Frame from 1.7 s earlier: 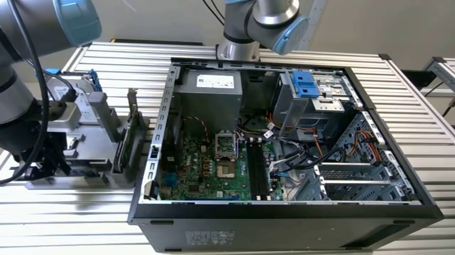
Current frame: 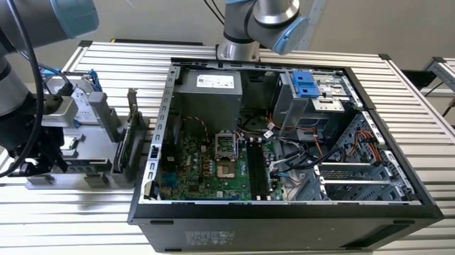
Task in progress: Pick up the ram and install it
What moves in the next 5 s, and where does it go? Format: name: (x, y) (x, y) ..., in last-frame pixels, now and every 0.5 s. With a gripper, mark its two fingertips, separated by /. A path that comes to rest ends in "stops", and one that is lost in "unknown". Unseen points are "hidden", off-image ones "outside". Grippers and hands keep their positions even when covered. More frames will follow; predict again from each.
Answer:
RAM stick: (59, 169) (58, 168) (58, 168) (57, 167) (56, 166) (55, 165) (54, 164) stops
gripper: (59, 171)/(59, 171) (59, 170)/(59, 170) (58, 170)/(58, 170) (58, 169)/(58, 169) (57, 168)/(57, 168) (56, 167)/(56, 167) (54, 166)/(54, 166) (54, 164)/(54, 164) stops

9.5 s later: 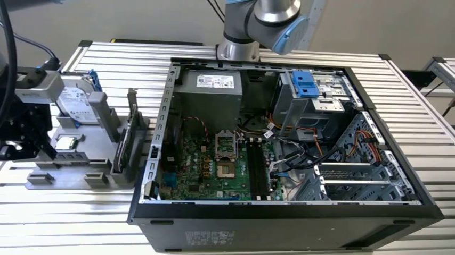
RAM stick: (47, 157) (46, 156) (46, 155) (45, 155) (44, 154) (44, 153) (43, 152) (42, 151) (41, 149) stops
gripper: (47, 158)/(47, 158) (47, 157)/(47, 157) (46, 157)/(46, 157) (46, 156)/(46, 156) (45, 155)/(45, 155) (43, 153)/(43, 153) (42, 152)/(42, 152) (41, 151)/(41, 151) (40, 150)/(40, 150) stops

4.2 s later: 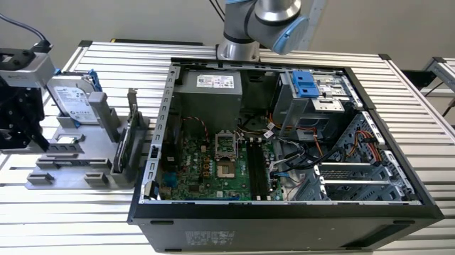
RAM stick: (41, 149) (40, 148) (39, 146) (38, 145) (37, 144) (36, 143) (35, 142) (34, 141) (33, 140) stops
gripper: (40, 149)/(40, 149) (39, 148)/(39, 148) (38, 147)/(38, 147) (36, 146)/(36, 146) (35, 145)/(35, 145) (34, 143)/(34, 143) (33, 142)/(33, 142) (33, 141)/(33, 141) (32, 140)/(32, 140) stops

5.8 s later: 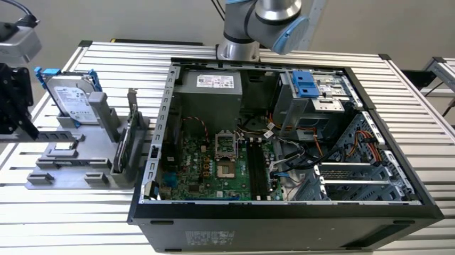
RAM stick: (30, 137) (29, 136) (28, 135) (28, 134) (27, 134) (26, 132) (25, 132) (24, 131) (23, 129) stops
gripper: (29, 137)/(29, 137) (28, 136)/(28, 136) (27, 136)/(27, 136) (26, 135)/(26, 135) (25, 134)/(25, 134) (24, 133)/(24, 133) (24, 132)/(24, 132) (23, 131)/(23, 131) (22, 129)/(22, 129) stops

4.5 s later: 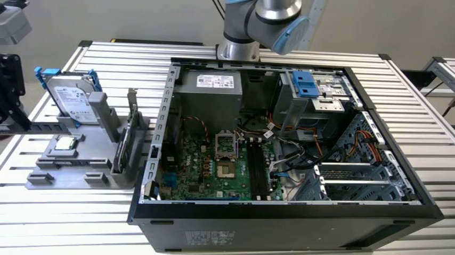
RAM stick: (22, 128) (21, 127) (20, 126) (19, 125) (18, 124) (17, 123) (16, 122) (15, 121) stops
gripper: (20, 128)/(20, 128) (20, 127)/(20, 127) (19, 126)/(19, 126) (18, 125)/(18, 125) (17, 124)/(17, 124) (15, 123)/(15, 123) (15, 122)/(15, 122) (13, 120)/(13, 120) stops

